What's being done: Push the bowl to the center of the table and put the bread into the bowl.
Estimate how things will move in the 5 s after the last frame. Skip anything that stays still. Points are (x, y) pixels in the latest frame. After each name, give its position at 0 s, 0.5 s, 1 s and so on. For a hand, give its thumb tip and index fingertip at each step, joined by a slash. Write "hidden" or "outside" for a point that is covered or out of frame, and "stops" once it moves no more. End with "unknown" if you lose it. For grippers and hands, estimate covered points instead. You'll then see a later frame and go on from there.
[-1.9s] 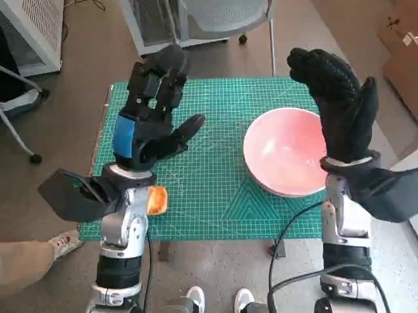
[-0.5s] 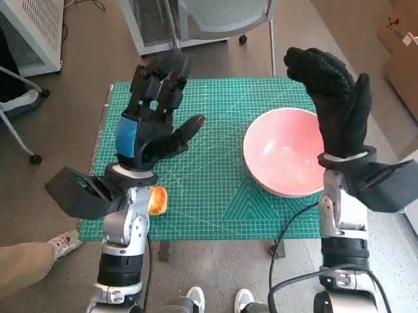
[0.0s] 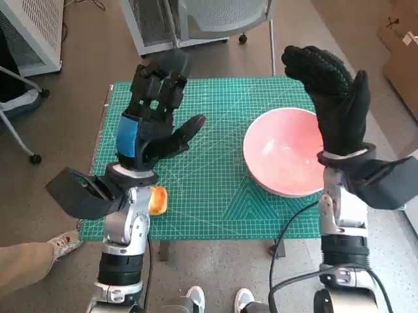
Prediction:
pink bowl: (293, 153) (293, 153) (293, 153) (293, 153) (290, 153) (275, 156) (262, 157) (246, 158) (230, 158) stops
left robot hand: (203, 117)/(182, 55) (202, 117)/(181, 53) (201, 117)/(180, 55) (201, 117)/(181, 54) (200, 117)/(180, 55) (197, 119)/(178, 55) (189, 122)/(169, 59) (182, 123)/(161, 63) (179, 124)/(155, 66) (177, 126)/(153, 67) (173, 127)/(147, 66)
right robot hand: (362, 72)/(289, 50) (400, 69)/(321, 42) outside outside (410, 117)/(372, 107) (372, 116)/(338, 111) (346, 108)/(314, 105) (330, 96)/(297, 94) (313, 89)/(280, 87) (305, 86)/(273, 84) (321, 71)/(284, 68)

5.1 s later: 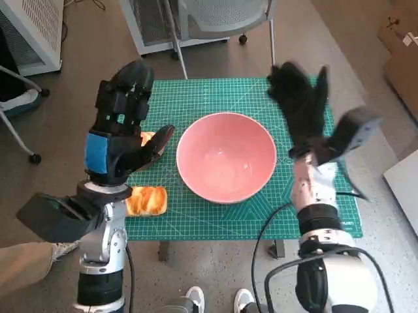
long bread loaf: (139, 200) (139, 200) (139, 200) (139, 200) (139, 200) (139, 200) (139, 200) (140, 196) (142, 193) (139, 194) (149, 172)
left robot hand: (172, 127)/(146, 65) (163, 124)/(140, 64) (154, 136)/(134, 69) (140, 179)/(150, 115) (134, 206)/(156, 151) (133, 214)/(158, 168) (138, 217)/(159, 177) (144, 212)/(161, 174) (145, 208)/(164, 174) (138, 211)/(160, 178) (150, 193)/(173, 154)
right robot hand: (325, 67)/(287, 64) (393, 48)/(318, 21) (414, 68)/(327, 32) (415, 78)/(329, 38) (408, 77)/(323, 40) (406, 76)/(322, 40) (407, 76)/(323, 40) (407, 75)/(322, 40) (406, 77)/(321, 41) (409, 80)/(324, 43) (405, 82)/(323, 45)

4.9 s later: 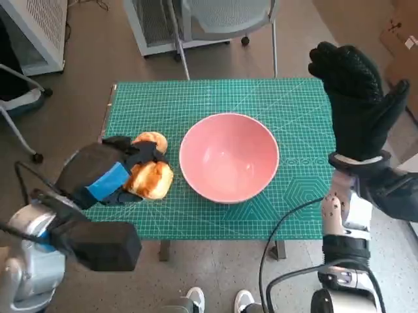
long bread loaf: (140, 177) (186, 153) (222, 142) (238, 149) (239, 155) (227, 164) stops
left robot hand: (141, 198)/(163, 158) (184, 172)/(213, 135) (217, 159)/(250, 125) (233, 164)/(263, 131) (230, 164)/(263, 125) (227, 162)/(258, 117) (199, 150)/(225, 96) (159, 143)/(174, 86) (139, 150)/(149, 95) (143, 160)/(153, 116) (152, 165)/(163, 127)
right robot hand: (405, 82)/(323, 45) (404, 82)/(323, 46) (408, 84)/(326, 47) (417, 88)/(332, 50) (417, 92)/(335, 53) (417, 93)/(336, 53) (415, 93)/(331, 53) (411, 92)/(330, 54) (407, 89)/(328, 52) stops

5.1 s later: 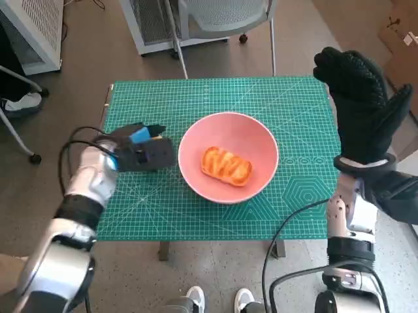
round bread bun: (147, 147) (148, 146) (144, 140) (153, 109) (200, 108) (234, 136) (243, 153) (248, 165) stops
left robot hand: (153, 166)/(165, 128) (155, 162)/(170, 130) (152, 156)/(165, 131) (161, 128)/(176, 100) (206, 130)/(227, 100) (236, 159)/(261, 133) (240, 166)/(265, 127) (238, 166)/(263, 110) (230, 156)/(238, 87) (209, 130)/(200, 48) (194, 122)/(184, 36)
right robot hand: (408, 86)/(328, 50) (412, 89)/(330, 51) (416, 97)/(334, 57) (417, 98)/(333, 59) (415, 99)/(332, 59) (414, 103)/(332, 62) (415, 106)/(335, 63) (417, 108)/(338, 63) (414, 103)/(332, 60) (408, 89)/(323, 49) (399, 79)/(313, 43)

